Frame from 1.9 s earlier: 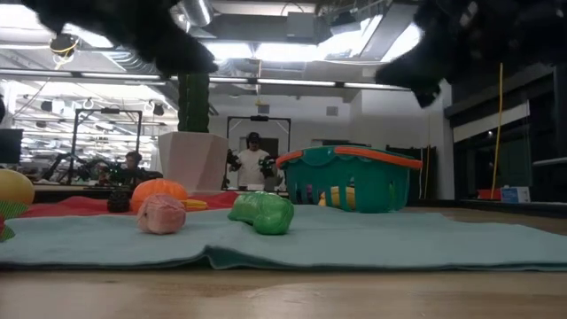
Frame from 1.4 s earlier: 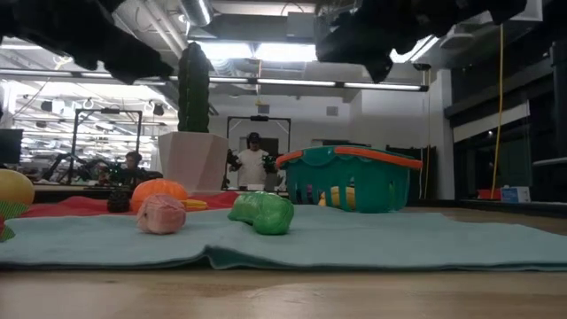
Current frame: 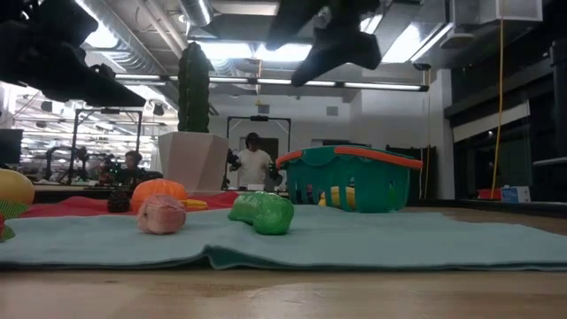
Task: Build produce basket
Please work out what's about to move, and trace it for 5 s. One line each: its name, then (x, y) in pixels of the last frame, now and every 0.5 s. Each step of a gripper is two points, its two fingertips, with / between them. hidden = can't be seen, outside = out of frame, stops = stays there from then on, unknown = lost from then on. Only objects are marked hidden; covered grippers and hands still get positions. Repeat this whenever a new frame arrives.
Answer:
green toy vegetable: (261, 213) (261, 213) (261, 213) (261, 213) (261, 213) (261, 213) (260, 213) (260, 213) (259, 211) (263, 142) (259, 131)
robot's left gripper: (143, 102)/(131, 98) (140, 110)/(127, 108) (139, 112)/(126, 111) (139, 112)/(126, 110) (139, 112)/(126, 111) (139, 114)/(125, 113) (138, 115)/(125, 114) stops
robot's right gripper: (270, 54)/(293, 86) (241, 84)/(277, 116) (248, 142)/(279, 164) (243, 151)/(270, 168) (233, 147)/(266, 167) (237, 184)/(275, 199) (233, 219)/(271, 228) (239, 219)/(267, 228) (244, 219)/(265, 226) (252, 145)/(270, 153) (262, 131)/(276, 137)

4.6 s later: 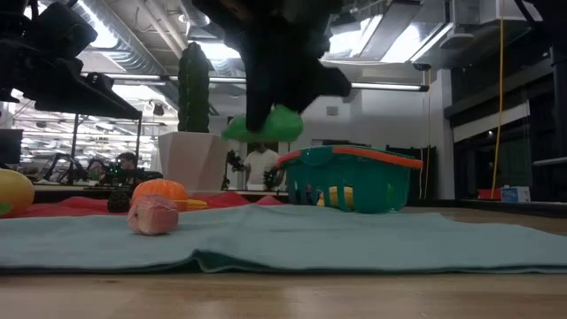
green toy vegetable: (264, 125) (258, 132) (250, 141) (268, 126) (335, 96) (378, 90) (388, 100) (382, 105) (371, 115) (364, 122) (361, 130)
robot's left gripper: (138, 115)/(124, 114) (136, 116)/(120, 114) (135, 116)/(119, 114) (136, 116)/(119, 115) (141, 110)/(130, 105) (145, 112)/(138, 105) (148, 114)/(143, 108) stops
robot's right gripper: (255, 132)/(272, 140) (260, 131)/(274, 135) (239, 178)/(257, 182) (259, 124)/(272, 134) (330, 85)/(333, 96) (382, 82)/(381, 91) (382, 102)/(386, 108) (377, 104)/(383, 108) (365, 112)/(369, 114) (363, 123)/(363, 125) (360, 130)/(360, 132)

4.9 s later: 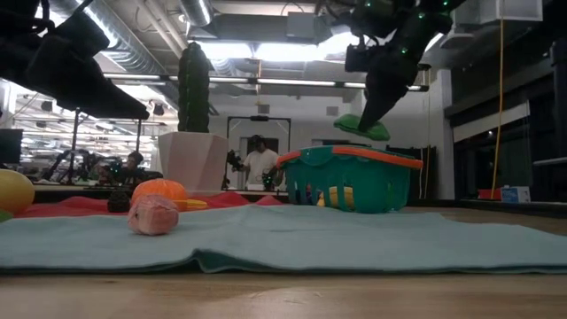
green toy vegetable: (361, 128) (361, 139) (362, 151) (359, 184) stops
robot's left gripper: (148, 115)/(144, 111) (148, 116)/(144, 111) (148, 116)/(144, 111) (148, 116)/(144, 111) (148, 116)/(144, 111) (146, 116)/(140, 110) (155, 115)/(152, 105) (160, 146)/(157, 140) (180, 167)/(179, 164) (180, 192)/(180, 194) (173, 199)/(173, 201)
robot's right gripper: (360, 130)/(360, 131) (360, 141)/(359, 143) (361, 158)/(359, 160) (364, 158)/(362, 162) (358, 97)/(357, 106) (368, 78)/(364, 91) (365, 87)/(360, 101) (361, 91)/(357, 103) (358, 88)/(354, 98) stops

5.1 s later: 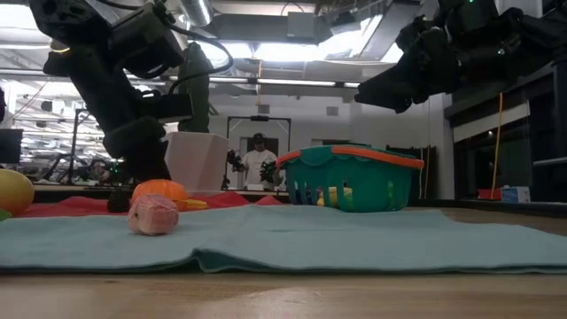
slim yellow toy vegetable: (186, 205) (187, 205) (188, 203) (189, 203) (193, 186) (191, 147) (179, 118) (179, 79) (198, 68) (218, 58) (233, 51)
robot's left gripper: (173, 199)/(173, 201) (171, 205)/(171, 206) (171, 208)/(171, 210) (172, 207)/(172, 207) (180, 191)/(180, 191) (177, 147)/(177, 147) (164, 133)/(164, 133) (166, 83)/(166, 83) (180, 60)/(180, 60) (198, 63)/(198, 63) (231, 69)/(231, 68)
robot's right gripper: (358, 89)/(354, 98) (358, 89)/(354, 98) (358, 89)/(354, 98) (358, 89)/(354, 98) (358, 90)/(354, 98) (358, 92)/(355, 100) (358, 92)/(355, 100) (359, 82)/(354, 93) (357, 72)/(351, 84) (324, 56)/(320, 69) (269, 45)/(267, 58)

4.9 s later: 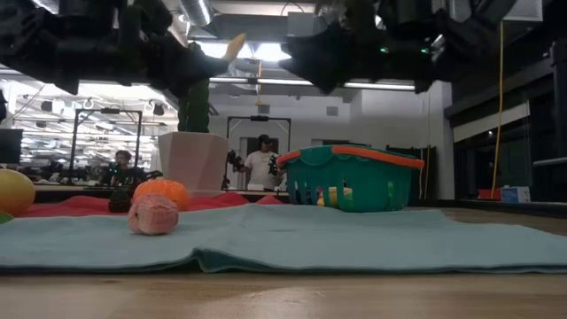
slim yellow toy vegetable: (232, 50) (237, 52) (239, 55) (239, 57) (238, 59) (237, 62) (242, 68) (253, 81) (270, 98) (308, 113) (333, 127)
robot's left gripper: (227, 67)/(227, 67) (232, 69)/(232, 69) (233, 71)/(233, 71) (233, 71)/(233, 71) (232, 73)/(232, 73) (233, 75)/(232, 72) (233, 77)/(231, 71) (219, 74)/(214, 66) (194, 78)/(186, 70) (193, 83)/(185, 76) (192, 87)/(185, 78)
robot's right gripper: (281, 49)/(279, 62) (241, 40)/(240, 53) (241, 33)/(239, 47) (234, 35)/(233, 49) (226, 48)/(226, 57) (229, 59)/(229, 61) (232, 65)/(232, 66) (247, 76)/(247, 77) (263, 94)/(263, 95) (304, 108)/(305, 109) (330, 133)/(330, 133)

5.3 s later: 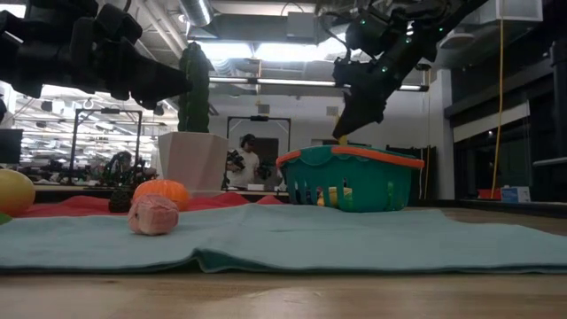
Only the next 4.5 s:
slim yellow toy vegetable: (342, 136) (345, 161) (346, 178) (346, 182) (346, 189) stops
robot's left gripper: (192, 86)/(185, 79) (192, 86)/(185, 78) (192, 86)/(185, 79) (192, 88)/(185, 81) (191, 90)/(184, 83) (188, 93)/(181, 86) (165, 115)/(156, 109) (132, 124)/(121, 118) (127, 153)/(114, 152) (126, 158)/(109, 161)
robot's right gripper: (334, 136)/(335, 137) (337, 161)/(338, 161) (339, 173)/(339, 173) (339, 173)/(341, 174) (347, 162)/(350, 163) (329, 105)/(331, 110) (348, 82)/(347, 89) (345, 62)/(344, 70) (348, 58)/(345, 66) (349, 65)/(347, 73)

